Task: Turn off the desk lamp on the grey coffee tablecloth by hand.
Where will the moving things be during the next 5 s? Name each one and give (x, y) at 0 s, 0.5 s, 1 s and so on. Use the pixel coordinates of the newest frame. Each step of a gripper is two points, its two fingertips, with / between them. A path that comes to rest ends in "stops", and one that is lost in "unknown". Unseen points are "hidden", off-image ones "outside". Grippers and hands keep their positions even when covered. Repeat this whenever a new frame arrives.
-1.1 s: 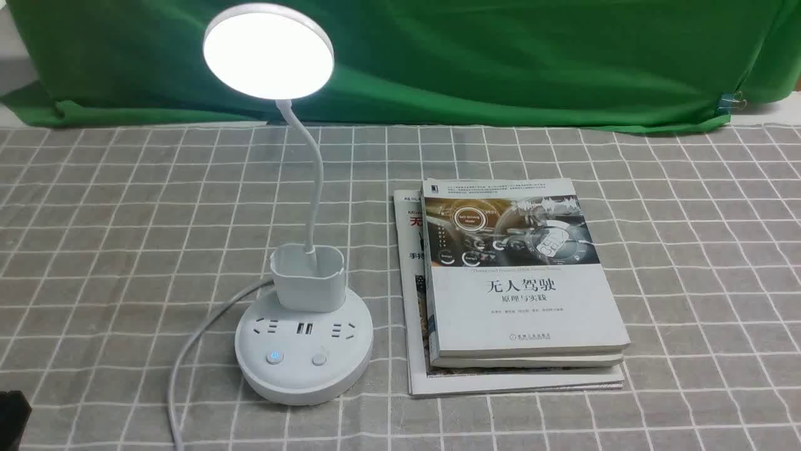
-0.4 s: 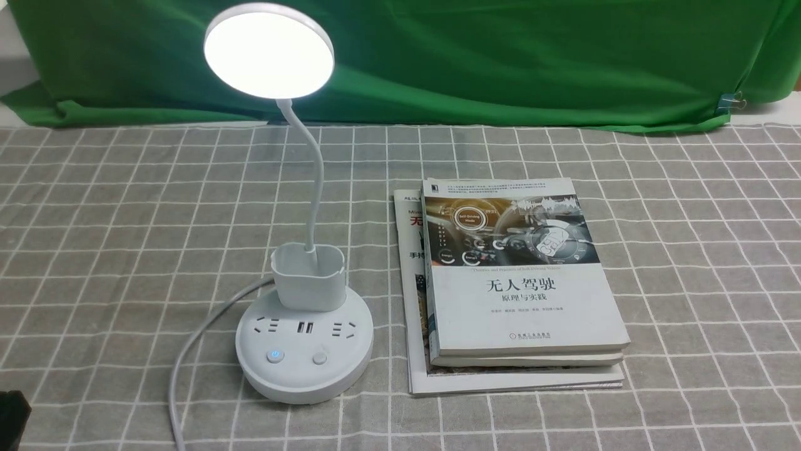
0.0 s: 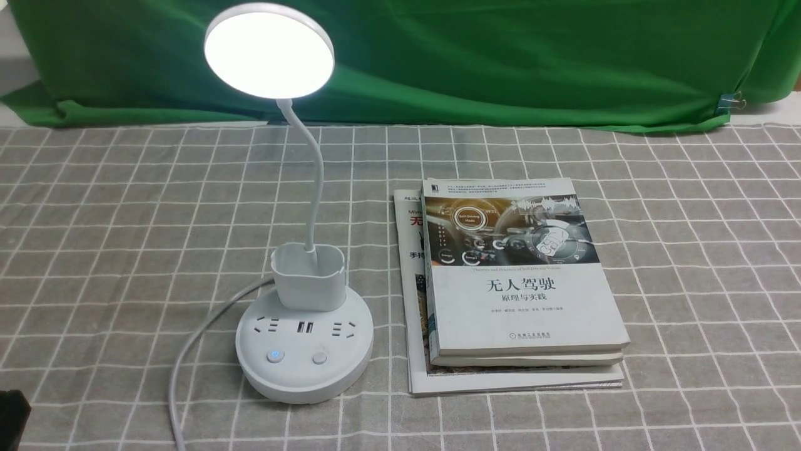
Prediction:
robot's left gripper: outside outside outside (107, 348)/(111, 347) (314, 368)/(314, 368) (332, 357)/(332, 357) (323, 356)/(323, 356) (322, 355)/(322, 355) (324, 356)/(325, 356) (317, 338)/(317, 338) (249, 357)/(250, 357)

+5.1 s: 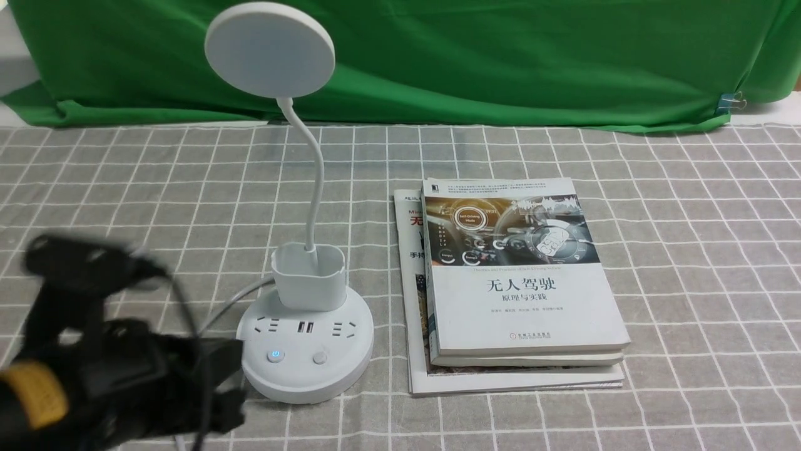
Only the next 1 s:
robot's left gripper: (231, 356)/(232, 356) (213, 362)/(213, 362) (37, 275)/(39, 275)

